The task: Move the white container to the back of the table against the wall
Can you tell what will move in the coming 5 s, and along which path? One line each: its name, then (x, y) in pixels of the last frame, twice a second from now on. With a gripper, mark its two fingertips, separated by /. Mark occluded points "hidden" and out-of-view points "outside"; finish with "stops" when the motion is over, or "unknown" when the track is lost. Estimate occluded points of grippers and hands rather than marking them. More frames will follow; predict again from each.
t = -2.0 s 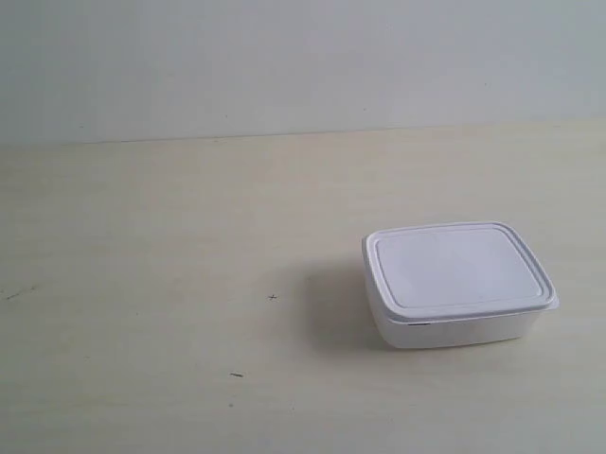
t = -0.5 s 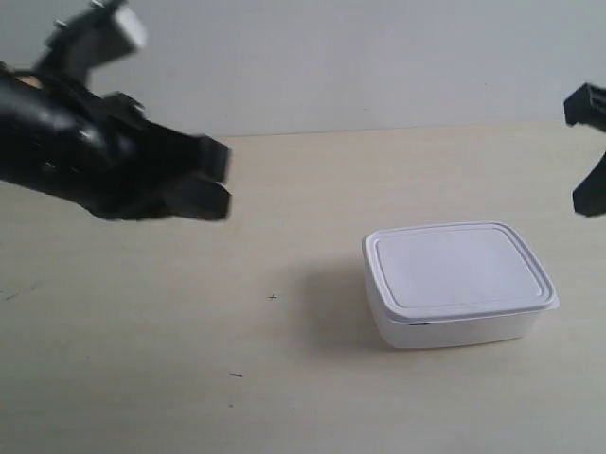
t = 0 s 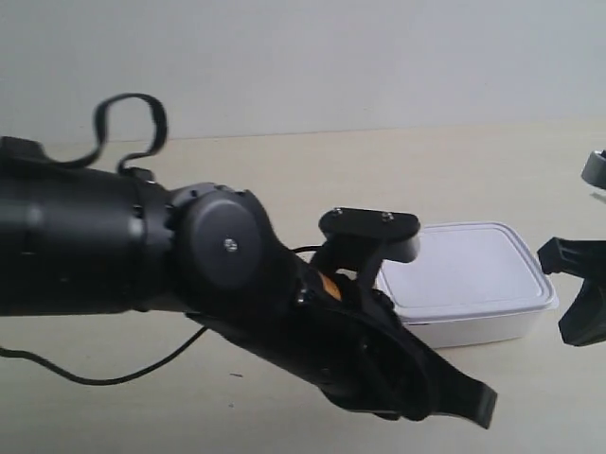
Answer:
white lidded plastic container: (458, 284) (458, 284) (450, 269) (443, 254) (435, 239) (423, 212) (410, 186) (398, 168) (386, 157) (382, 145) (380, 139)
robot's left gripper: (432, 399)/(434, 400) (471, 400)/(473, 400) (477, 368)/(478, 369) (447, 337)/(449, 338) (434, 319)/(436, 319) (422, 274)/(423, 274) (405, 229)/(406, 229) (392, 206)/(393, 206) (377, 184)/(378, 184) (366, 186)/(367, 186) (361, 175)/(362, 175)
robot's right gripper: (552, 338)/(553, 338) (538, 363)/(539, 363) (525, 348)/(525, 348) (503, 334)/(504, 334) (488, 280)/(489, 280) (470, 254)/(470, 254) (445, 223)/(446, 224) (430, 198)/(430, 198) (388, 183)/(389, 183) (383, 173)/(384, 173) (382, 167)/(382, 167)

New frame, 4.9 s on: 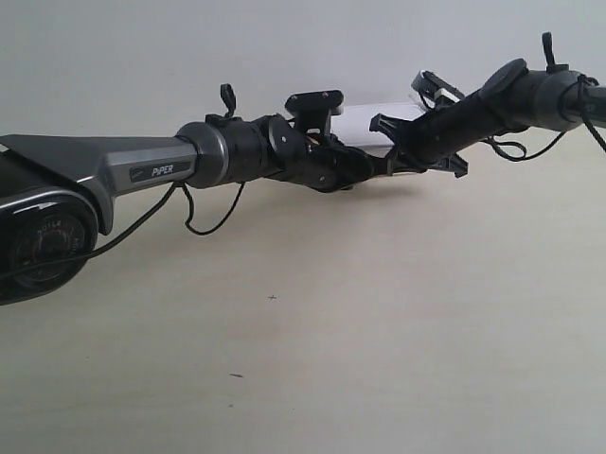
robot's left gripper: (361, 176)/(362, 176) (362, 180)/(363, 180) (364, 195)/(365, 195) (367, 209)/(368, 209) (364, 182)/(366, 182) (237, 73)/(239, 74) outside outside outside outside outside
robot's right gripper: (382, 168)/(382, 168) (385, 159)/(386, 160) (387, 154)/(387, 154) (385, 169)/(386, 169) (419, 147)/(420, 147) (515, 150)/(516, 150) outside outside outside outside outside

